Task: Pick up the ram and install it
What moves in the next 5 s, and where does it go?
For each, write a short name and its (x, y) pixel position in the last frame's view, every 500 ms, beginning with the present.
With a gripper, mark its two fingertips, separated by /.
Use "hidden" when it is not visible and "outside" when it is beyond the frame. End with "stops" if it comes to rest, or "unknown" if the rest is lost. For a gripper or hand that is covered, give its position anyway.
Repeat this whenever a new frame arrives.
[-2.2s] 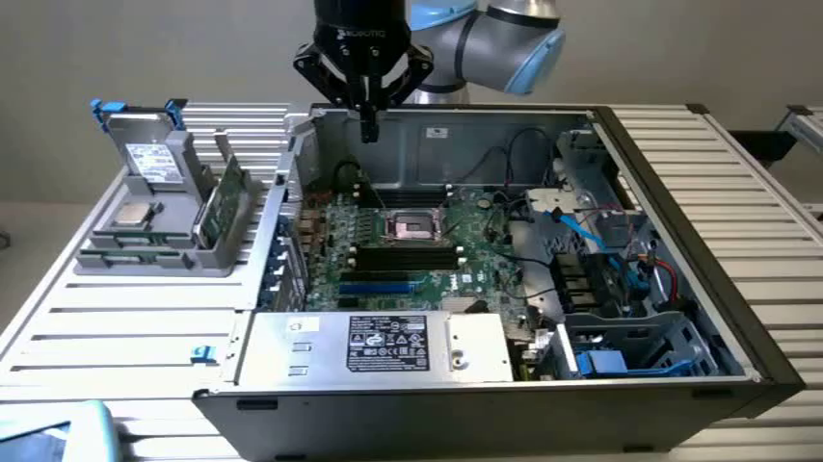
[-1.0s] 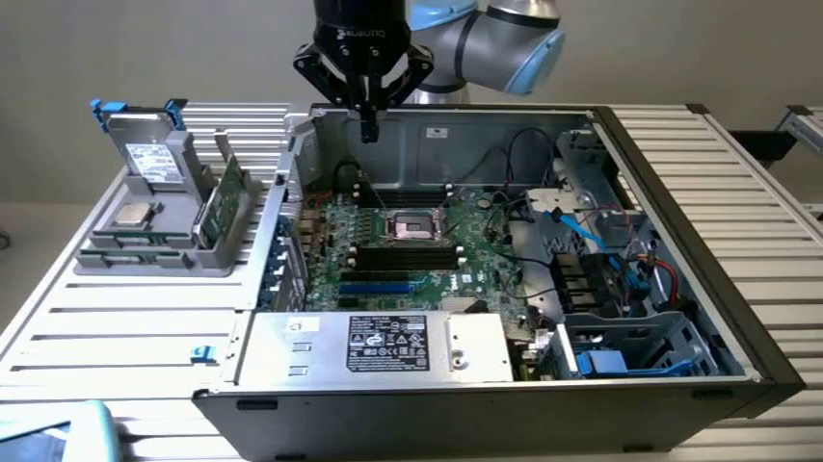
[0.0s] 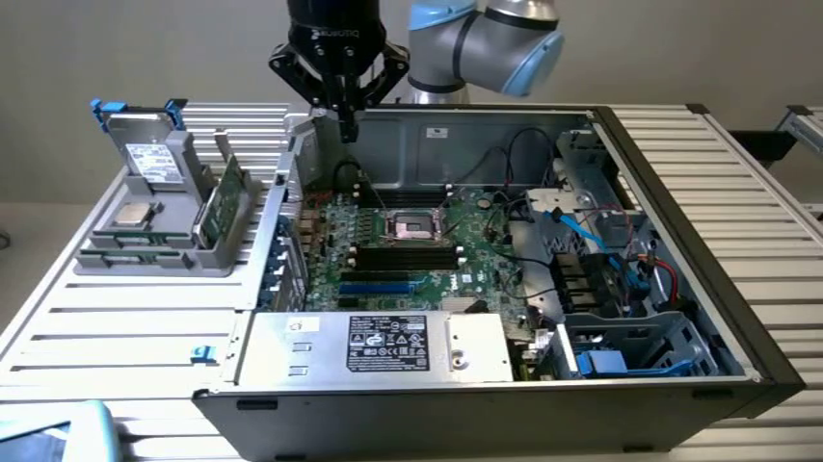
gripper: (352, 136)/(351, 136) (335, 136)/(334, 136) (316, 137)/(315, 136) (294, 137)/(293, 137) (272, 138)/(271, 138) (251, 139)/(250, 139) (229, 141)/(228, 141) (207, 142)/(206, 142) (185, 143)/(184, 143) (163, 145)/(163, 145) (143, 148)/(142, 148)

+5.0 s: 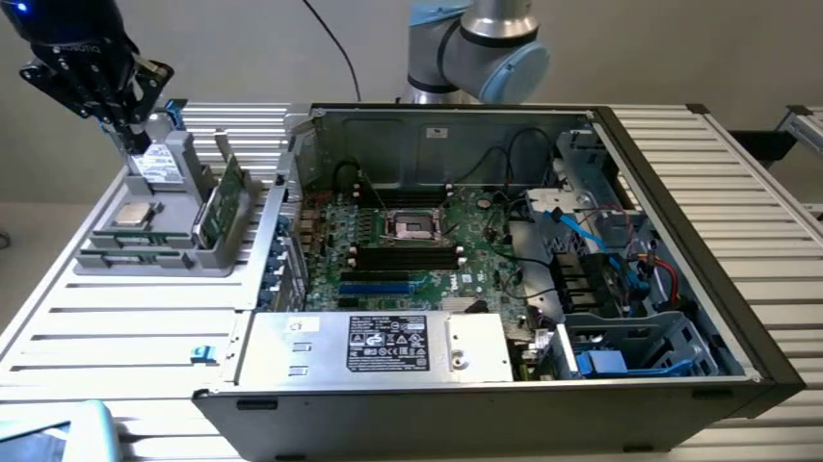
gripper: (143, 148)/(142, 148) (123, 152)/(122, 151) (108, 150)/(107, 150) (96, 146)/(95, 146) stops

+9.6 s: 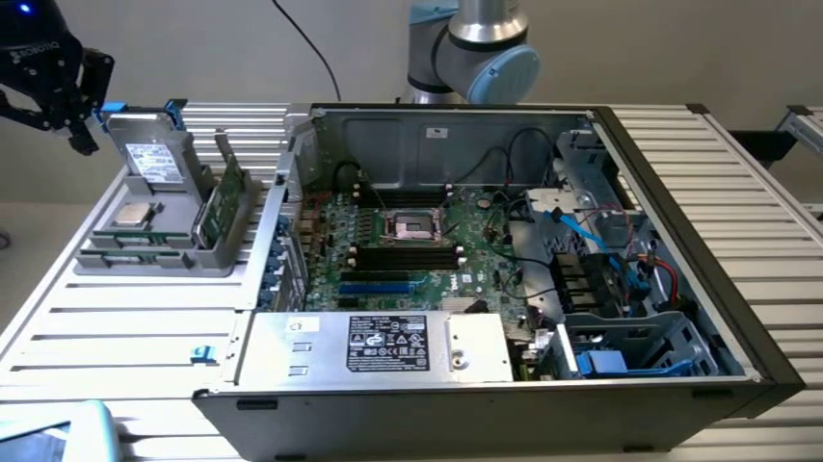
gripper: (87, 149)/(87, 150) (87, 150)/(86, 151) (87, 151)/(86, 152) (87, 152)/(86, 153) (87, 153)/(86, 153) (87, 153)/(86, 154) (90, 151)/(83, 156) (97, 149)/(79, 162) (99, 154)/(82, 168) (101, 162)/(84, 177) (106, 168)/(85, 186)

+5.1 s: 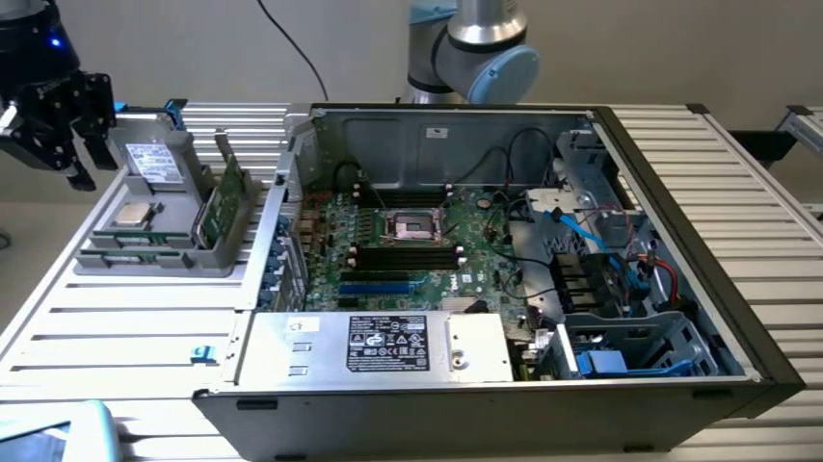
gripper: (107, 169)/(86, 187) (112, 176)/(92, 194) (116, 182)/(97, 200) (118, 186)/(99, 205) (120, 192)/(101, 210) (124, 197)/(107, 216) (127, 204)/(111, 223) (129, 211)/(113, 230) (131, 218)/(115, 237) (134, 223)/(119, 242) (137, 228)/(122, 247)

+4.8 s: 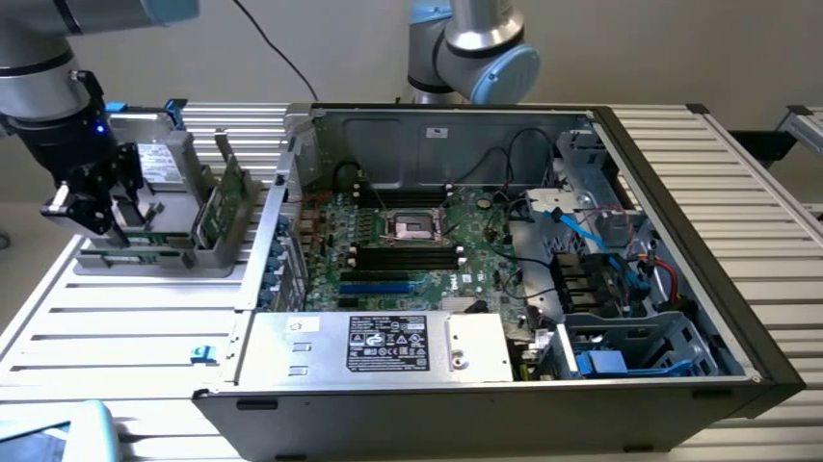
gripper: (136, 226)/(121, 245) (139, 230)/(124, 250) (141, 235)/(127, 255) (144, 239)/(130, 259) (146, 242)/(132, 261) stops

